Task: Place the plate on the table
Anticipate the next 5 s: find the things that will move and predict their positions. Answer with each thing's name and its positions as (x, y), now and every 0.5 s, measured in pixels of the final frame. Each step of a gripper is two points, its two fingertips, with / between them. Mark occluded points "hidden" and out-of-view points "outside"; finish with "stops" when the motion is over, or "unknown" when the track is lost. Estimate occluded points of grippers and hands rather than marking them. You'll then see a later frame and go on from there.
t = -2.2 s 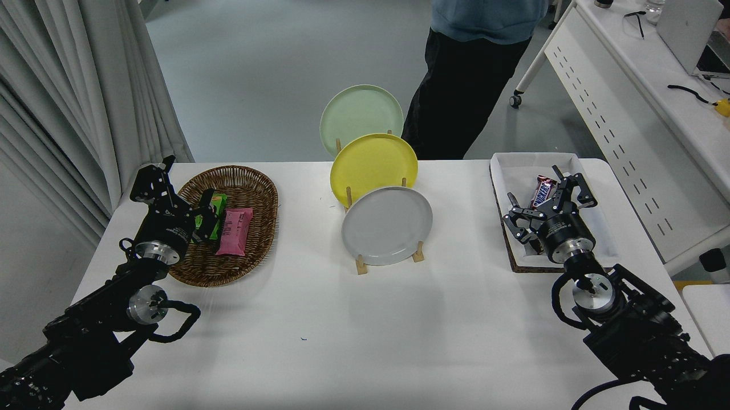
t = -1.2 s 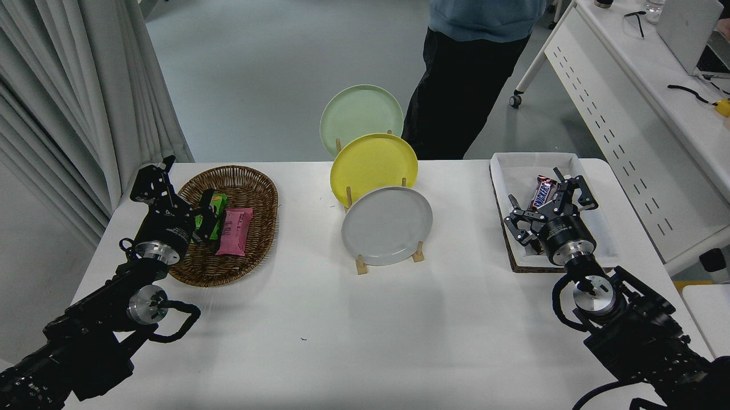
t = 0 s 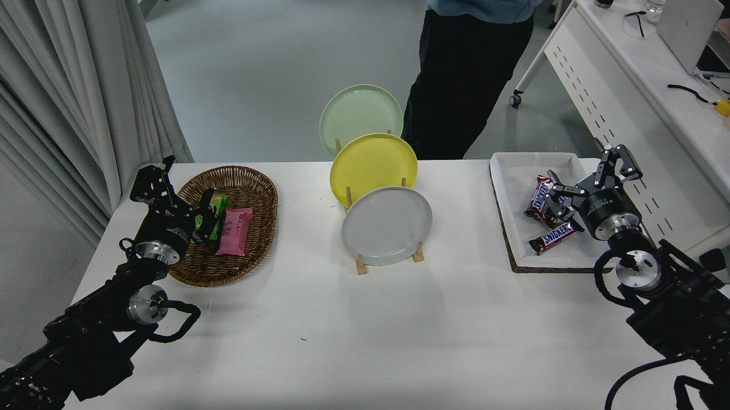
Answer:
robot's right gripper: (599, 147)/(556, 174) (623, 118)/(581, 152) (621, 103)/(593, 145) (590, 115)/(586, 157) (578, 110)/(583, 151) (541, 111)/(546, 155) (512, 129)/(518, 174) (491, 138)/(496, 186) (495, 150)/(498, 198) (471, 149)/(475, 197) (444, 158)/(445, 206)

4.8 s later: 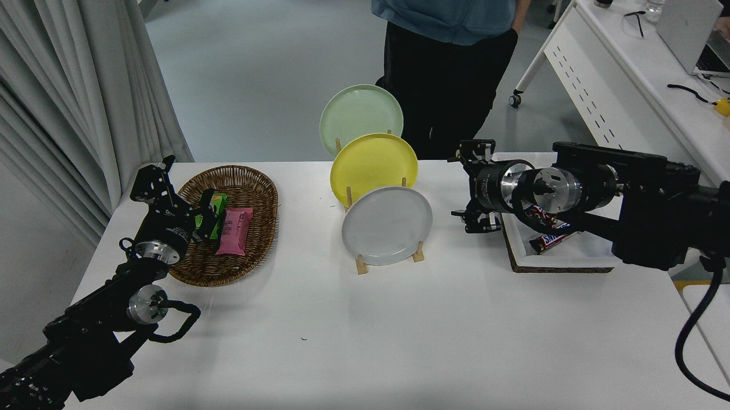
robot's right gripper: (456, 157)/(458, 205) (428, 152)/(429, 200) (412, 156)/(409, 203) (401, 159)/(397, 206) (407, 151)/(400, 197) (406, 156)/(401, 186) (401, 165)/(397, 185) (400, 167)/(397, 186) (401, 171)/(398, 186) (400, 174)/(398, 189) (400, 177)/(398, 188)

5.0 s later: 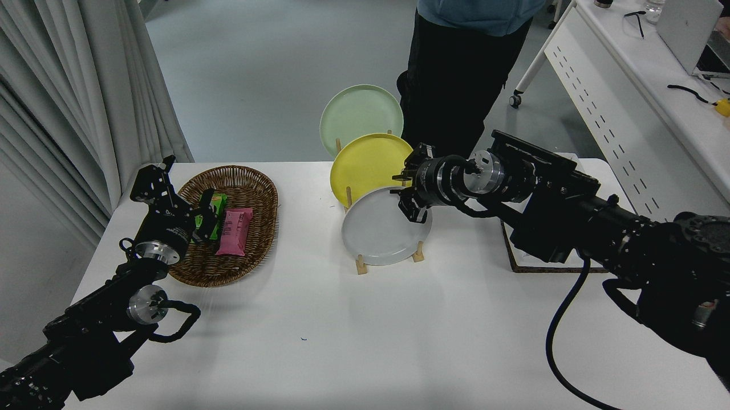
grey plate: (387, 226) (387, 226) (387, 226) (386, 223) (389, 211) (396, 169) (386, 121) (346, 140) (321, 201) (317, 244) (336, 276)
robot's right gripper: (400, 177)/(398, 188) (402, 176)/(400, 186) (401, 179)/(400, 184) (400, 182)/(400, 183) (404, 162)/(404, 162) (413, 116)/(413, 116) (413, 54)/(413, 54) (375, 81)/(375, 81) (357, 149)/(357, 149) (350, 194)/(350, 194) (374, 240)/(374, 240)

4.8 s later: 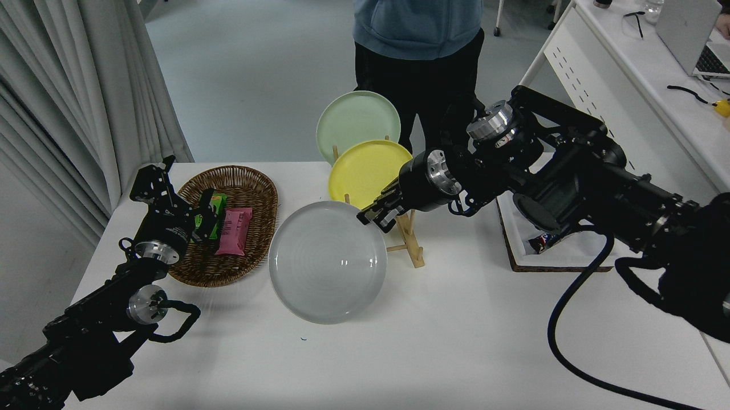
grey plate: (327, 262) (348, 295) (360, 307) (360, 325) (358, 343) (362, 352) (366, 353) (367, 348) (370, 344) stops
robot's right gripper: (365, 217)/(365, 217) (386, 260)/(386, 260) (402, 275)/(402, 275) (401, 294)/(401, 294) (397, 312)/(397, 312) (400, 322)/(400, 322) (404, 321)/(404, 321) (404, 317)/(404, 317) (409, 313)/(409, 313) (419, 305)/(403, 319) (428, 298)/(401, 322)

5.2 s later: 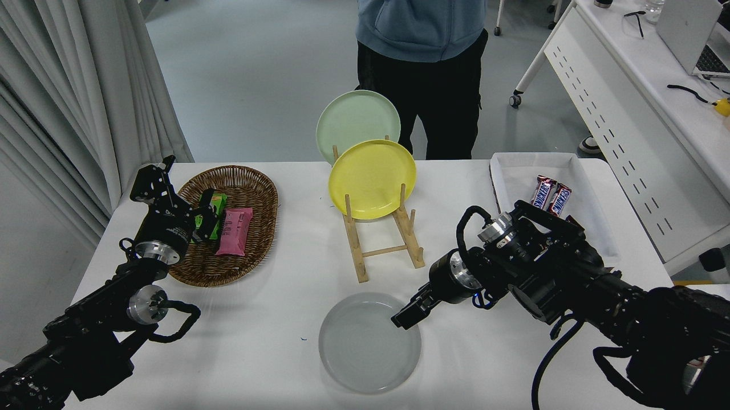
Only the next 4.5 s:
robot's right gripper: (426, 298)/(399, 323) (396, 267)/(379, 305) (373, 205)/(359, 249) (404, 126)/(381, 170) (467, 99)/(441, 144) (516, 107)/(482, 147) (551, 124)/(509, 156) (565, 141)/(521, 169) (574, 147)/(530, 173) (566, 148)/(522, 173)

